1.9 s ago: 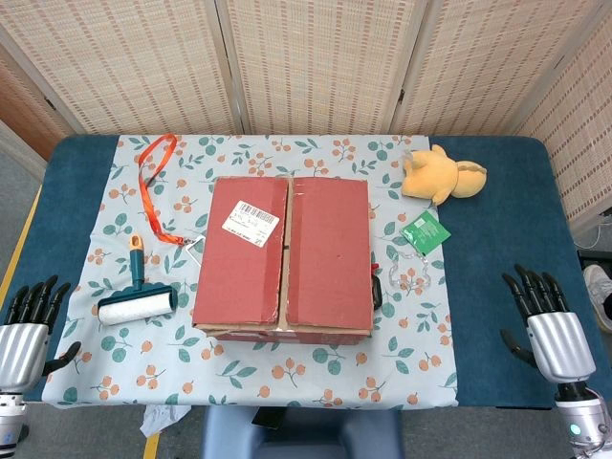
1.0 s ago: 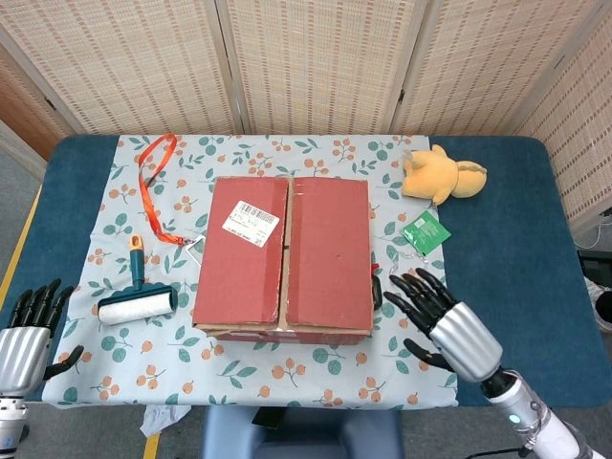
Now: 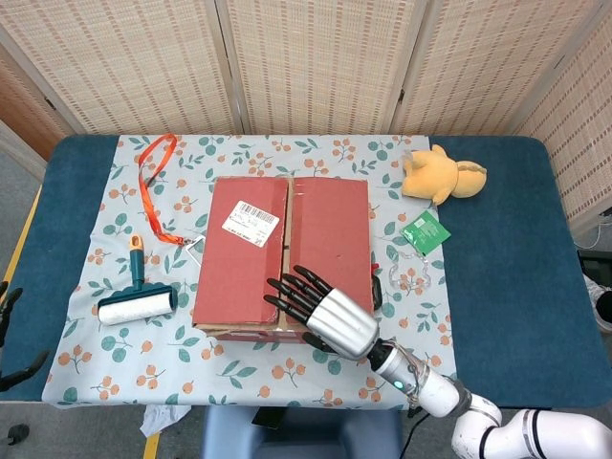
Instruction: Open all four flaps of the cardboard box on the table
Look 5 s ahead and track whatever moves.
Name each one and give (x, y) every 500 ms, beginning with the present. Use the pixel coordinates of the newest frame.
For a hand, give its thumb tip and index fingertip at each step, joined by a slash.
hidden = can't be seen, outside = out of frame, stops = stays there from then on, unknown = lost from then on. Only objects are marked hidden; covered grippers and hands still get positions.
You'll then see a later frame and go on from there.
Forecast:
red cardboard box: (285, 259) (285, 259) (285, 257) (291, 256) (291, 259) (297, 260) stops
left hand: (47, 352)/(21, 289) (40, 352)/(11, 290) (34, 351)/(4, 290) (43, 352)/(16, 291) (66, 357)/(48, 295) (107, 361)/(105, 303) (145, 343)/(144, 282) (183, 331)/(187, 277) (212, 330)/(221, 279) (227, 323)/(233, 269) (230, 317)/(238, 260)
right hand: (304, 335)/(264, 296) (294, 326)/(256, 286) (296, 317)/(260, 272) (355, 309)/(339, 261) (437, 330)/(440, 281) (476, 349)/(485, 296) (505, 354)/(519, 297) (514, 350)/(530, 292) (522, 356)/(541, 297) (528, 358)/(548, 300) (528, 358)/(549, 300)

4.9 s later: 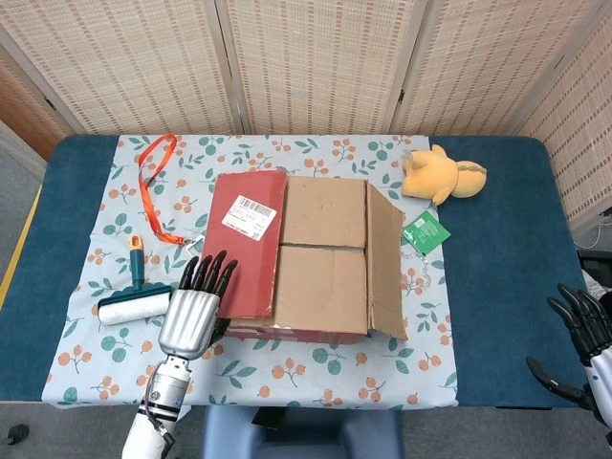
red cardboard box: (298, 258) (298, 257) (298, 256) (284, 254) (284, 257) stops
left hand: (229, 317)/(236, 260) (233, 316)/(243, 260) (229, 306)/(239, 253) (185, 294)/(186, 242) (140, 302)/(134, 249) (112, 331)/(106, 277) (89, 356)/(76, 302) (70, 356)/(49, 300) (68, 352)/(47, 296) (65, 348)/(43, 292) (67, 347)/(46, 291)
right hand: (528, 358)/(548, 299) (531, 361)/(552, 302) (530, 362)/(550, 303) (532, 363)/(553, 304) (505, 352)/(512, 292) (439, 322)/(424, 265) (379, 293)/(353, 239) (350, 268)/(324, 216) (338, 252)/(315, 200) (337, 246)/(316, 195) (331, 225)/(313, 165)

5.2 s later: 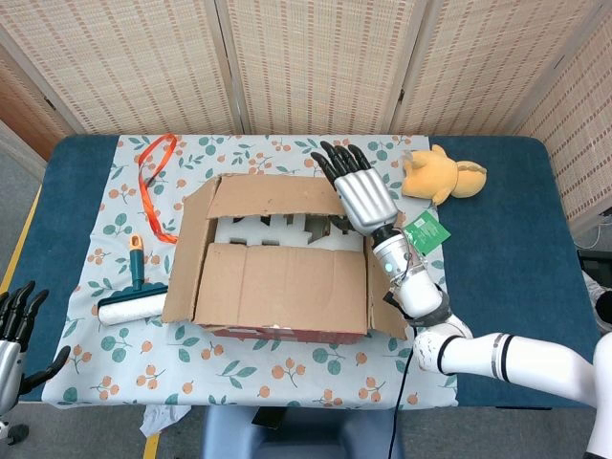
red cardboard box: (286, 259) (286, 254) (287, 232) (286, 254) (286, 258) stops
left hand: (68, 346)/(47, 291) (64, 341)/(43, 284) (53, 339)/(28, 280) (61, 336)/(40, 279) (64, 332)/(43, 277) (58, 331)/(35, 275) (51, 332)/(24, 276) (52, 332)/(26, 276) (57, 331)/(32, 275) (62, 332)/(41, 276) (68, 332)/(49, 276)
right hand: (329, 217)/(312, 153) (334, 169)/(321, 104) (349, 139)/(342, 77) (331, 184)/(322, 124) (336, 240)/(327, 178) (334, 265)/(326, 204) (326, 272)/(320, 213) (328, 272)/(322, 213) (326, 274)/(320, 212) (329, 278)/(322, 207) (339, 307)/(331, 222)

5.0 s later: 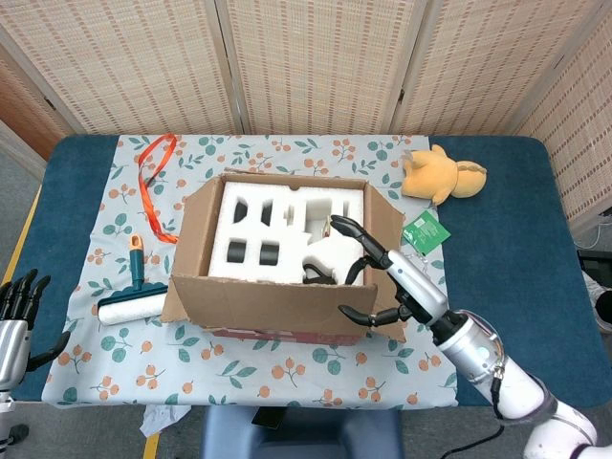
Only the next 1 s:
red cardboard box: (286, 259) (283, 283) (285, 278)
left hand: (68, 332)/(49, 276) (75, 331)/(58, 275) (78, 333)/(63, 277)
right hand: (339, 307)/(331, 222) (358, 368)/(342, 286) (376, 369)/(358, 295)

